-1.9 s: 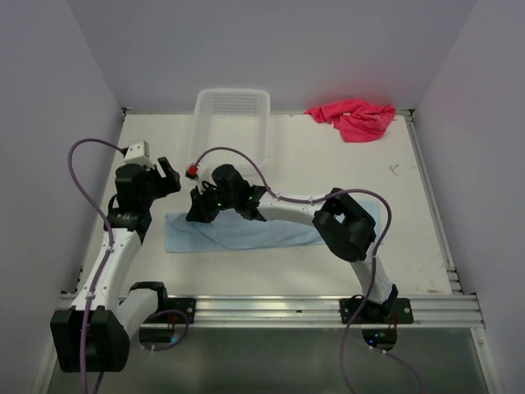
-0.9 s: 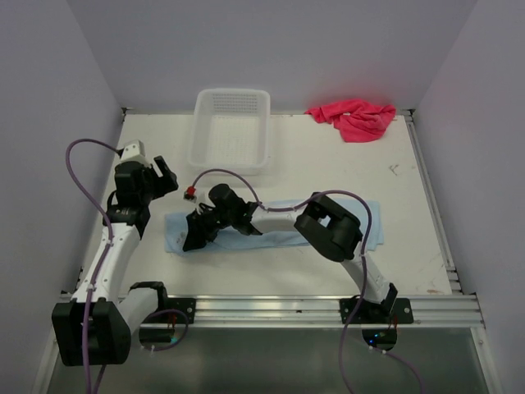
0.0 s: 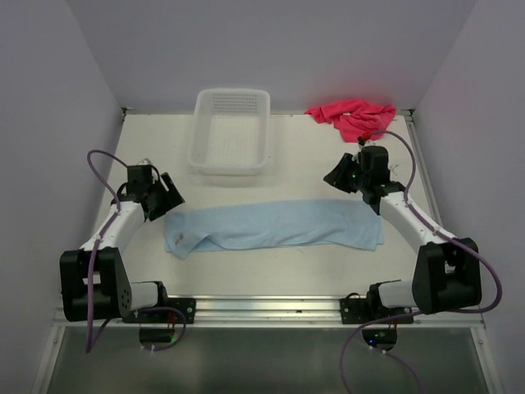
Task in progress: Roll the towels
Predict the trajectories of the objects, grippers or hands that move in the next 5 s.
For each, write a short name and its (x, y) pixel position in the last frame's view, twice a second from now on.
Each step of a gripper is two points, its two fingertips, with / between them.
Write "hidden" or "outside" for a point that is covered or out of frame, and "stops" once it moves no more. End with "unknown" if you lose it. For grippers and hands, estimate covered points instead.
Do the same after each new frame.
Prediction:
light blue towel: (276, 226) (276, 226) (275, 226) (274, 226) (274, 226) (274, 225) (274, 225) (274, 225) (273, 225) (275, 222) (277, 214)
robot's left gripper: (165, 211)/(182, 200) (161, 216)/(176, 207) (169, 216)/(178, 210) (174, 213)/(175, 212) (178, 211)/(178, 211) (179, 210)/(179, 210) (179, 209)/(179, 209) (177, 209)/(177, 209) (177, 209)/(177, 209) (174, 205)/(174, 205) (170, 193)/(170, 193)
robot's right gripper: (324, 178)/(328, 180) (342, 184)/(346, 186) (343, 185)/(347, 188) (358, 190)/(364, 194) (374, 200)/(381, 205) (374, 202)/(382, 207) (372, 198)/(381, 203) (374, 198)/(379, 201) (373, 202)/(375, 203) (379, 194)/(379, 194) (387, 186)/(388, 186)

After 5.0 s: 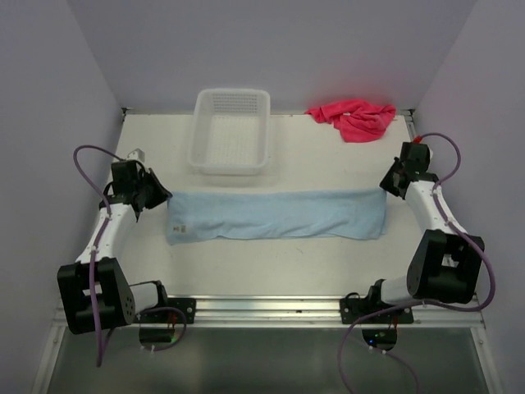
light blue towel: (277, 215) (279, 200) (278, 194) (275, 195) (271, 208) (269, 218) (268, 213) (269, 213) (269, 213) (269, 213) (275, 212)
robot's left gripper: (170, 195)/(170, 195) (168, 184)/(168, 184) (161, 178)/(161, 178) (155, 177)/(155, 177) (148, 185)/(148, 185) (158, 196)/(158, 196) (163, 188)/(163, 188) (154, 185)/(164, 179) (158, 172)/(176, 165) (164, 172)/(181, 165) (164, 171)/(181, 165)
robot's right gripper: (387, 187)/(387, 187) (396, 177)/(396, 177) (402, 170)/(402, 170) (403, 171)/(403, 171) (397, 193)/(397, 194) (386, 200)/(386, 200) (380, 192)/(381, 192) (374, 183)/(389, 191) (373, 205)/(387, 212) (370, 215)/(382, 221) (377, 217)/(378, 217)

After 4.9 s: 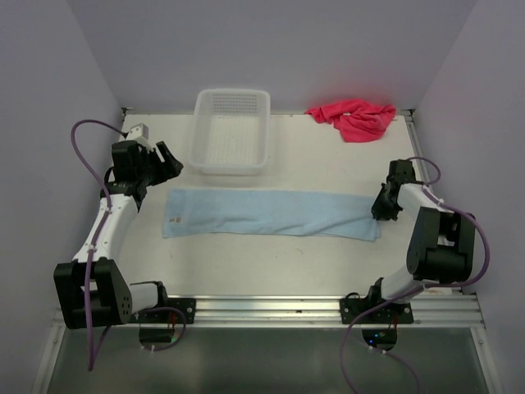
light blue towel: (272, 213) (298, 210) (289, 207) (277, 210) (266, 212) (254, 215) stops
robot's left gripper: (164, 171)/(181, 165) (165, 170)/(182, 164) (166, 169)/(184, 163) (167, 169)/(186, 163) (168, 170)/(188, 164) (169, 170)/(188, 164) (169, 170)/(189, 164) (191, 169)/(214, 168) (252, 148)/(278, 156) (286, 154)/(308, 162) (296, 172)/(315, 179)
robot's right gripper: (376, 217)/(377, 218) (402, 192)/(402, 192) (359, 154)/(360, 154) (271, 178)/(272, 178) (233, 182)/(234, 182) (221, 194)/(222, 194) (209, 209)/(218, 207) (284, 188)/(292, 189) (320, 221)/(328, 225) (309, 215)/(316, 220) (303, 218)/(308, 222)

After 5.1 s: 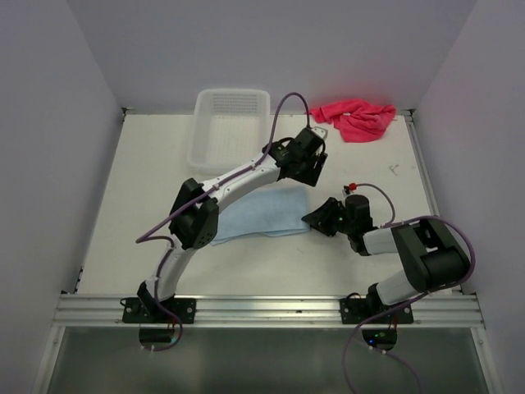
light blue towel: (255, 213) (255, 214) (254, 215) (253, 217) (256, 220) (259, 223) (267, 224) (267, 222) (263, 222) (260, 223) (259, 223)
robot's left gripper: (297, 175)/(314, 182) (297, 192)/(310, 197) (302, 198)/(311, 202) (302, 200)/(308, 203) (304, 205)/(304, 205) (305, 204)/(305, 204) (316, 200)/(316, 200) (314, 196)/(314, 196) (306, 200)/(306, 200) (298, 202)/(298, 202) (296, 202)/(296, 202)
robot's right gripper: (302, 218)/(307, 222) (300, 226)/(303, 228) (298, 229)/(301, 231) (298, 229)/(301, 231) (298, 233)/(301, 234) (304, 234)/(304, 234) (318, 236)/(318, 236) (316, 231)/(316, 231) (308, 233)/(308, 233) (301, 234)/(302, 234) (292, 238)/(296, 237)

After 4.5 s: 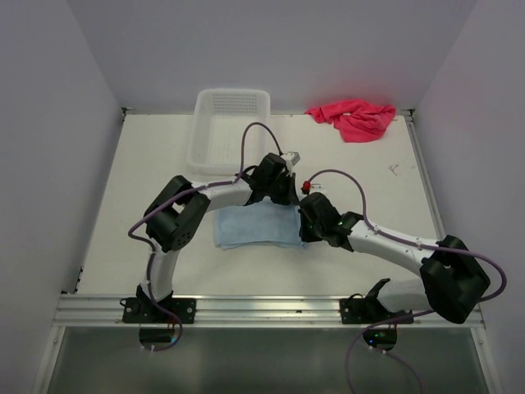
robot's left gripper: (298, 202)/(298, 202) (296, 202)/(296, 202) (292, 203)/(292, 203) (291, 202)/(291, 202) (290, 202)/(290, 202) (290, 202)/(290, 202) (286, 203)/(289, 203) (282, 201)/(289, 203) (286, 195)/(294, 197) (296, 197)/(304, 198) (299, 206)/(308, 208)
robot's right gripper: (300, 234)/(302, 234) (291, 238)/(296, 237) (288, 237)/(297, 236) (295, 234)/(306, 237) (296, 235)/(308, 239) (295, 234)/(299, 235) (306, 236)/(306, 236) stops

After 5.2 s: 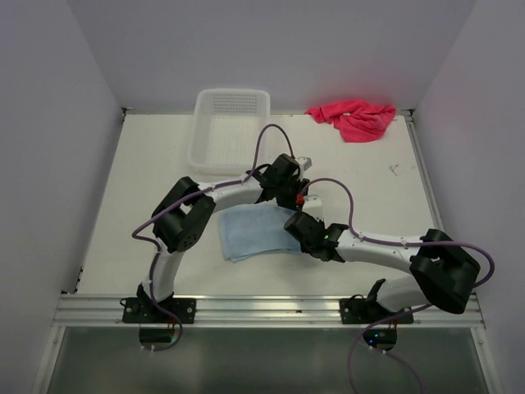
robot's left gripper: (299, 208)/(307, 211) (299, 209)/(303, 210) (301, 210)/(301, 210) (304, 202)/(304, 202) (303, 201)/(303, 201) (297, 205)/(297, 205) (291, 207)/(291, 207) stops
robot's right gripper: (308, 239)/(309, 239) (307, 239)/(308, 239) (307, 239)/(307, 239) (308, 236)/(308, 236) (310, 234)/(310, 234) (307, 235)/(307, 235) (300, 236)/(300, 236) (294, 238)/(300, 234) (292, 238)/(307, 233) (295, 227)/(309, 229) (298, 231)/(308, 234)

